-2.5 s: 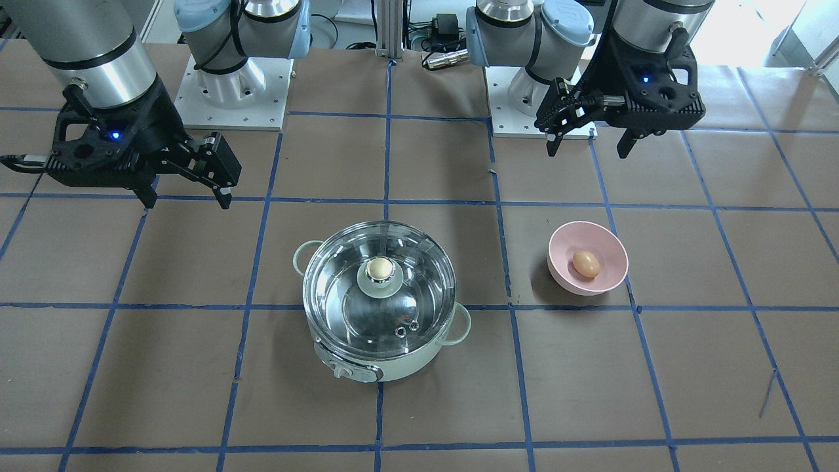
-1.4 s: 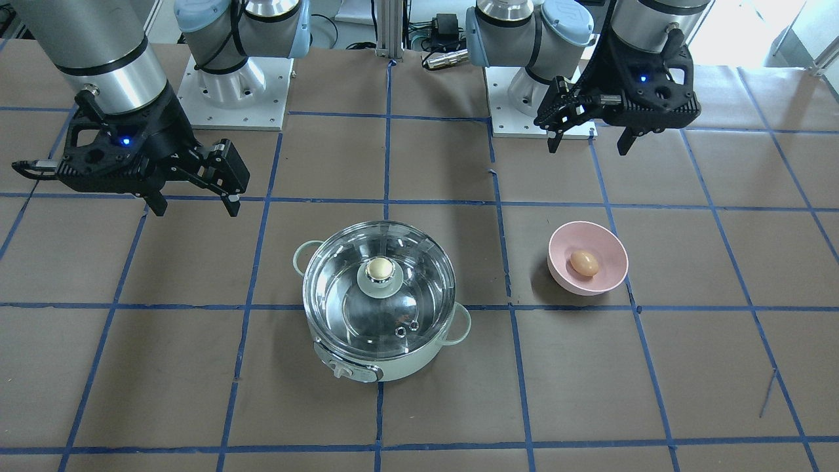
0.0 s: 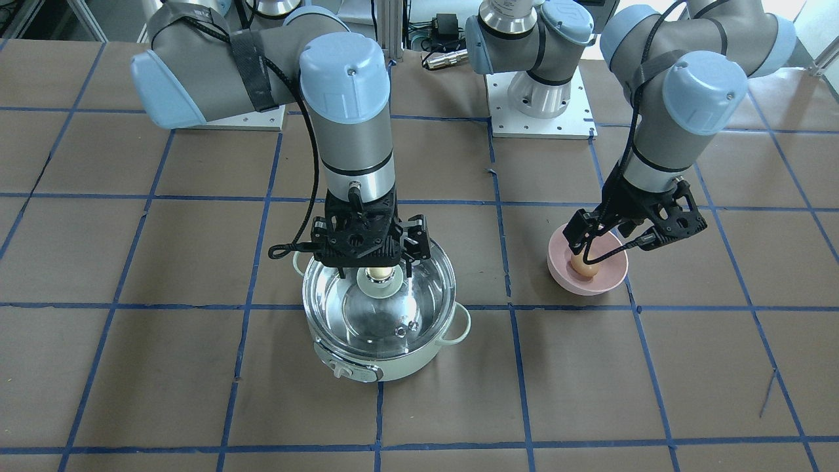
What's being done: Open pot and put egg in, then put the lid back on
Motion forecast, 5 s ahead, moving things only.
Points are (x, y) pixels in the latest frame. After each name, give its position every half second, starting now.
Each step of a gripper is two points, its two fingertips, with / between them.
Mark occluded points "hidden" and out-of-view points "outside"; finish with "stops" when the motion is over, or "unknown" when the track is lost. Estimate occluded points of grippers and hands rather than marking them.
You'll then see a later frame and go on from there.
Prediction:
glass pot lid with knob: (379, 288) (379, 288) (377, 289) (373, 290) (363, 290) (315, 281) (253, 259) (192, 238) (165, 228) stops
robot's left gripper: (619, 235)/(574, 250) (628, 239)/(587, 259) (650, 237)/(611, 261) (628, 240)/(593, 265) (609, 243)/(573, 260) (605, 247)/(569, 261) (604, 252)/(569, 266) (600, 251)/(566, 268) (596, 251)/(567, 274) (595, 253)/(568, 277) (589, 258)/(567, 278)
robot's right gripper: (404, 273)/(344, 273) (407, 274)/(350, 273) (403, 275)/(355, 274) (394, 278)/(361, 277) (380, 275)/(348, 273) (335, 265)/(299, 262) (225, 238)/(186, 237) (172, 213)/(132, 213) stops

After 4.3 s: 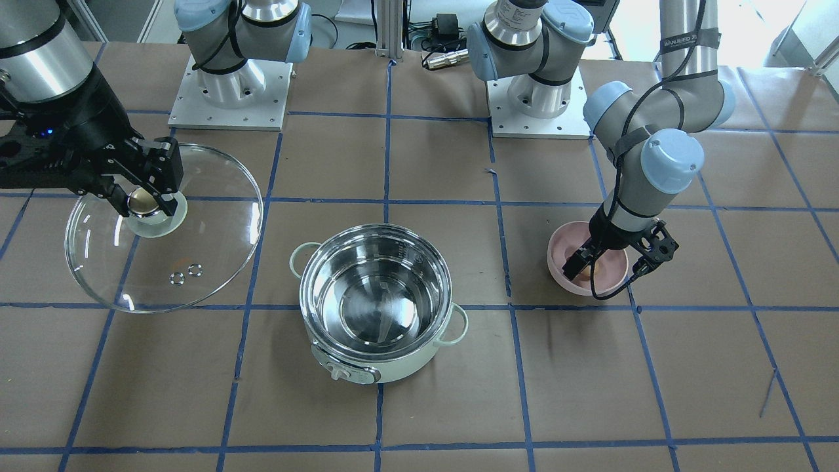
brown egg: (585, 270) (582, 271) (581, 272) (582, 273) (588, 275) (586, 275) (564, 271) (496, 275) (426, 288) (407, 312) (391, 331)
robot's left gripper: (596, 252)/(568, 276) (593, 256)/(568, 278) (585, 261)/(568, 276) (583, 264)/(569, 276) (584, 265)/(571, 277) (599, 267)/(585, 279) (584, 264)/(565, 275) (492, 260)/(471, 269) (427, 281)/(403, 289) (405, 312)/(381, 321) (403, 320)/(378, 330)

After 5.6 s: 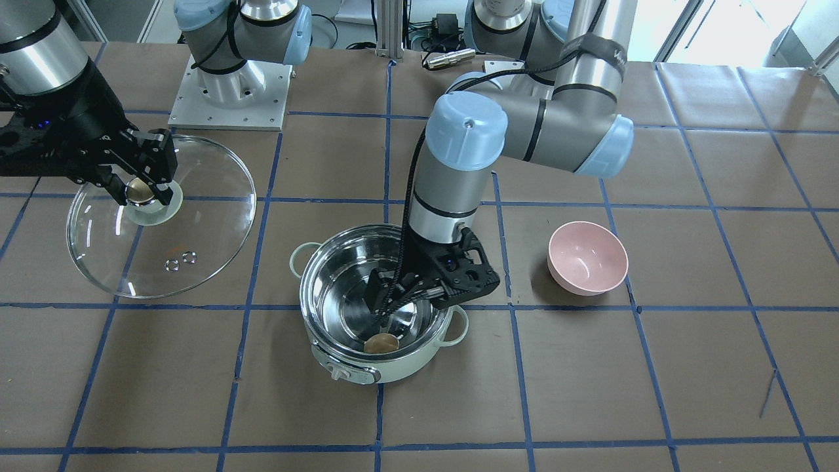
glass pot lid with knob: (161, 216) (226, 229) (291, 241) (356, 254) (367, 266) (376, 277) (380, 285) stops
robot's left gripper: (435, 306)/(383, 322) (544, 230)/(491, 245) (621, 137)/(562, 146) (629, 113)/(566, 118) (640, 127)/(575, 132) (630, 143)/(563, 145) (618, 148)/(552, 148) (621, 141)/(555, 143) stops
robot's right gripper: (166, 200)/(128, 200) (185, 198)/(147, 198) (277, 213)/(239, 213) (368, 234)/(333, 234) (390, 250)/(356, 251) (393, 267)/(361, 268) (392, 272)/(361, 274) stops

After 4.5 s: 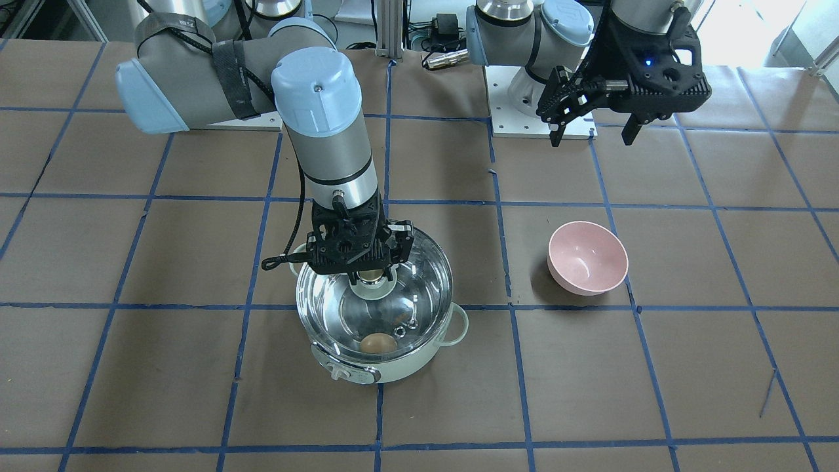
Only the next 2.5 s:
robot's right gripper: (387, 277)/(355, 280) (388, 276)/(357, 278) (388, 276)/(357, 278) (390, 275)/(355, 277) (384, 277)/(343, 280) (292, 259)/(227, 256)

